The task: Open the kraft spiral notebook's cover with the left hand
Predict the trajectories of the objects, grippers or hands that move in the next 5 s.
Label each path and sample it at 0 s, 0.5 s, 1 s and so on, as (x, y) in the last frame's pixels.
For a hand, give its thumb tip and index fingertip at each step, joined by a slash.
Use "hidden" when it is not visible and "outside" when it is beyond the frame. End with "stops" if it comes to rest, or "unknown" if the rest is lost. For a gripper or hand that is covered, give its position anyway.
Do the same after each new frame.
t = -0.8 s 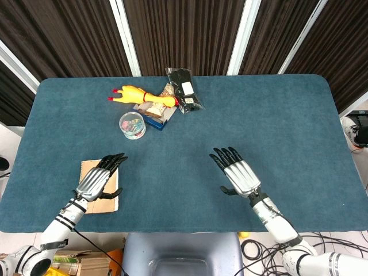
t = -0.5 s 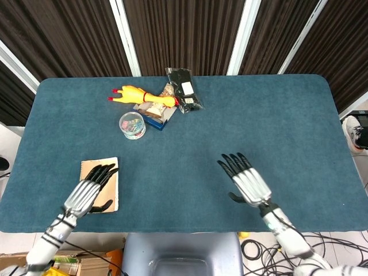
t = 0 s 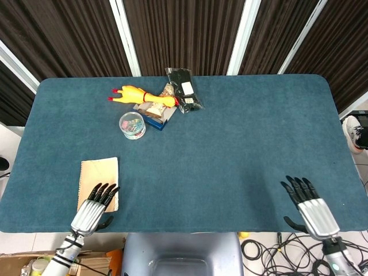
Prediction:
kraft spiral notebook: (98, 185) (98, 185) (95, 182) (92, 181) (92, 180) (90, 174) (77, 164) (56, 160) (55, 163) stops
left robot hand: (113, 217)/(120, 187) (118, 213)/(124, 182) (114, 209)/(119, 180) (101, 208)/(106, 178) (91, 201)/(92, 179) (77, 181)/(72, 172) (49, 165)/(39, 161) (28, 168)/(14, 162) (28, 175)/(17, 161) (29, 159)/(7, 163) (46, 199)/(31, 167)
right robot hand: (285, 217)/(281, 182) (286, 217)/(283, 182) (286, 218)/(282, 182) (285, 219)/(281, 183) (285, 219)/(281, 184) (285, 220)/(280, 184) (283, 221)/(278, 186) (283, 223)/(277, 187) (282, 224)/(276, 189) (282, 224)/(275, 189) (293, 221)/(292, 186)

